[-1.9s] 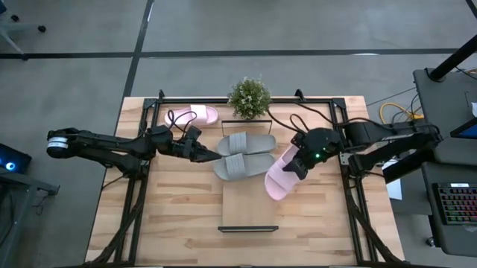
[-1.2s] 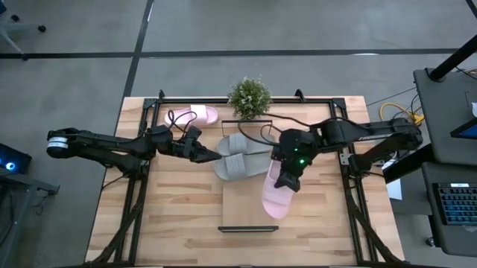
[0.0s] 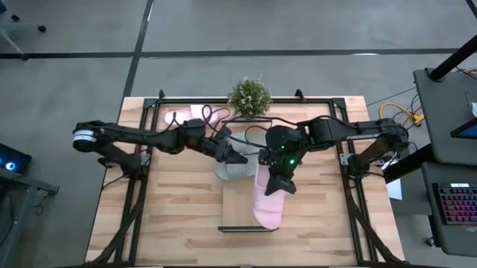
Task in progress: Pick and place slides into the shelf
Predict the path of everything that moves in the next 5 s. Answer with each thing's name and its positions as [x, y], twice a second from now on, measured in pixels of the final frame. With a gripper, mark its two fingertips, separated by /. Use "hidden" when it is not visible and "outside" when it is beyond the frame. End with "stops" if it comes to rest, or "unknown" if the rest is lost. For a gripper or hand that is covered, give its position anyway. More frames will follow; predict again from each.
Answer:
pink slide sandal: [270, 194] [268, 194] [264, 194] [260, 194] [257, 194] [256, 194] [256, 194] [256, 194] [256, 194] [255, 193] [253, 184]
robot's left gripper: [246, 162]/[247, 161] [251, 160]/[252, 159] [250, 161]/[252, 159] [250, 160]/[252, 159] [251, 160]/[253, 158] [251, 160]/[253, 158] [252, 158]/[253, 157] [252, 158]/[253, 158] [252, 158]/[253, 158] [252, 158]/[252, 158] [249, 152]/[249, 153]
robot's right gripper: [267, 194]/[267, 194] [266, 194]/[266, 194] [260, 195]/[260, 195] [258, 197]/[258, 197] [257, 196]/[257, 196] [254, 195]/[254, 195] [254, 195]/[254, 195] [254, 195]/[254, 195] [254, 195]/[254, 195] [255, 196]/[254, 193] [254, 187]/[252, 182]

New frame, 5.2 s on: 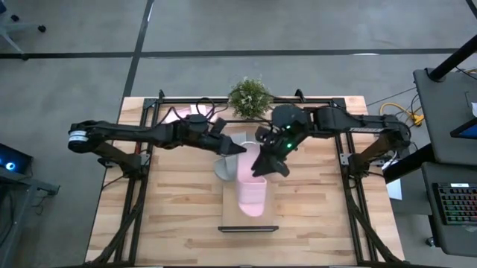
pink slide sandal: [251, 179] [244, 173] [242, 177] [240, 181] [241, 185] [242, 190] [239, 187] [237, 184] [232, 177] [219, 155] [218, 151]
robot's left gripper: [245, 150]/[245, 150] [232, 146]/[233, 146] [223, 153]/[224, 153] [219, 163]/[220, 162] [216, 169]/[216, 168] [215, 178]/[215, 178] [212, 182]/[212, 182] [220, 190]/[220, 190] [204, 165]/[205, 165] [191, 145]/[192, 145] [188, 138]/[189, 138]
robot's right gripper: [254, 176]/[253, 171] [251, 155]/[252, 149] [244, 143]/[246, 138] [239, 153]/[240, 148] [258, 163]/[256, 160] [261, 165]/[258, 162] [262, 165]/[259, 162] [263, 172]/[260, 170] [264, 175]/[262, 173] [262, 177]/[261, 176] [260, 173]/[261, 172]

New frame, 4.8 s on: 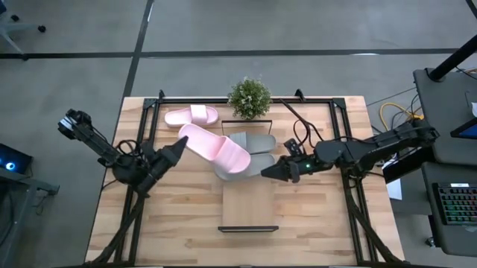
pink slide sandal: [215, 149] [222, 154] [225, 155] [226, 154] [227, 153] [231, 158] [234, 161] [235, 163] [236, 173] [245, 194] [247, 199]
robot's left gripper: [186, 137]/[186, 137] [193, 141]/[194, 141] [199, 142]/[199, 142] [199, 142]/[199, 141] [197, 139]/[197, 139] [201, 143]/[201, 143] [204, 146]/[205, 146] [209, 150]/[209, 150] [209, 154]/[211, 157] [199, 145]/[201, 149] [200, 146]/[202, 150]
robot's right gripper: [261, 174]/[260, 172] [259, 173]/[260, 172] [259, 174]/[260, 172] [259, 173]/[260, 172] [259, 173]/[260, 172] [260, 173]/[260, 172] [260, 172]/[260, 172] [260, 172]/[260, 172] [263, 180]/[263, 179] [271, 192]/[272, 192] [275, 196]/[275, 195]

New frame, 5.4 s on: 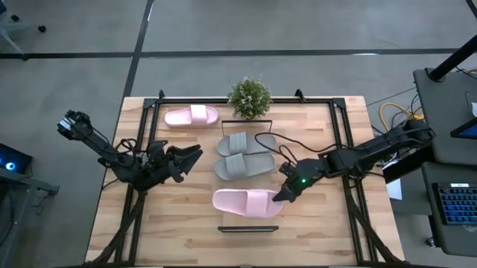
pink slide sandal: [248, 203] [251, 211] [247, 214] stops
robot's right gripper: [273, 200]/[274, 199] [275, 206]/[276, 205] [272, 211]/[273, 210] [270, 216]/[271, 216] [271, 216]/[272, 216] [273, 214]/[273, 213] [273, 214]/[274, 213] [272, 215]/[273, 214] [272, 216]/[274, 213] [275, 216]/[278, 212] [276, 213]/[279, 210]

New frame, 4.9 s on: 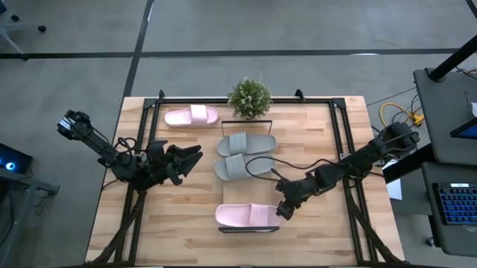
robot's left gripper: [201, 146]/[202, 152] [203, 151]/[205, 156] [196, 152]/[201, 155] [190, 143]/[194, 142] [186, 137]/[193, 135] [187, 133]/[192, 129] [185, 127]/[189, 122] [189, 117]/[193, 112] [195, 114]/[200, 110] [188, 116]/[194, 112] [190, 116]/[196, 112]
robot's right gripper: [277, 214]/[280, 210] [273, 202]/[276, 199] [271, 191]/[273, 188] [270, 186]/[272, 183] [267, 180]/[268, 177] [266, 178]/[267, 175] [266, 174]/[267, 171] [265, 172]/[267, 169] stops

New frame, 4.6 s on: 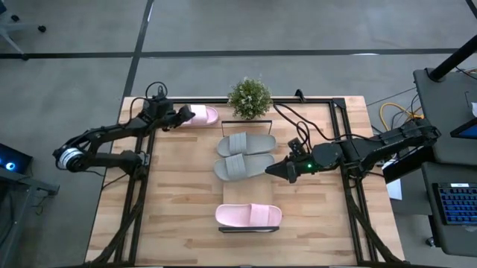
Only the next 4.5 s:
pink slide sandal: [192, 116] [192, 116] [192, 116] [198, 115] [198, 115] [197, 109] [198, 108] [201, 111] [215, 131] [226, 146]
robot's left gripper: [188, 117]/[194, 113] [190, 117]/[196, 113] [195, 115]/[200, 111] [199, 110]/[201, 109] [201, 110]/[201, 110] [198, 105]/[198, 105] [195, 101]/[195, 101] [195, 108]/[195, 108] [208, 124]/[208, 124] [220, 146]/[220, 146]

